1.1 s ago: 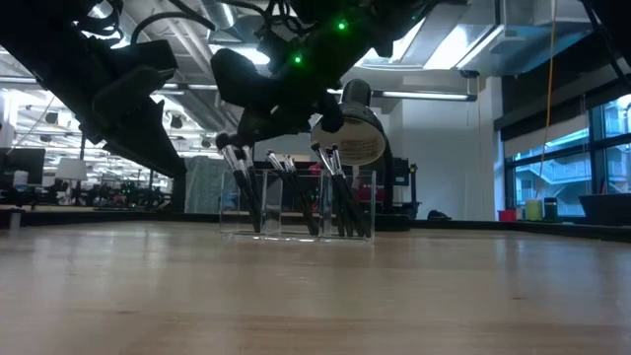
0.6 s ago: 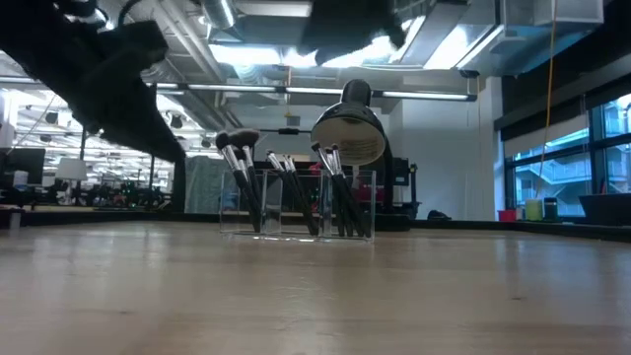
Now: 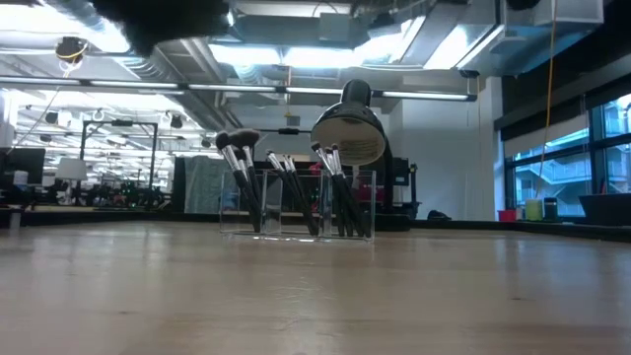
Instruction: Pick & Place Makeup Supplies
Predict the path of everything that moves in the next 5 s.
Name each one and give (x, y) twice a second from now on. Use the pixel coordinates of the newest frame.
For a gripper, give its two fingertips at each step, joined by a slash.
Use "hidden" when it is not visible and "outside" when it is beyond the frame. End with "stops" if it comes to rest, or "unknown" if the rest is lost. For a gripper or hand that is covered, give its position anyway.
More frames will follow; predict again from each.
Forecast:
robot's left gripper: (228, 33)/(229, 17) (289, 11)/outside (287, 60)/(289, 53) (240, 73)/(242, 66) (221, 86)/(222, 80) (208, 97)/(208, 91) (194, 102)/(194, 95) (180, 124)/(180, 119) stops
robot's right gripper: outside outside outside (515, 8)/(512, 11) (504, 36)/(501, 39) (499, 85)/(497, 87) (499, 88)/(497, 90) (499, 88)/(497, 89) (502, 111)/(500, 112) (495, 113)/(493, 114) (494, 114)/(492, 114)

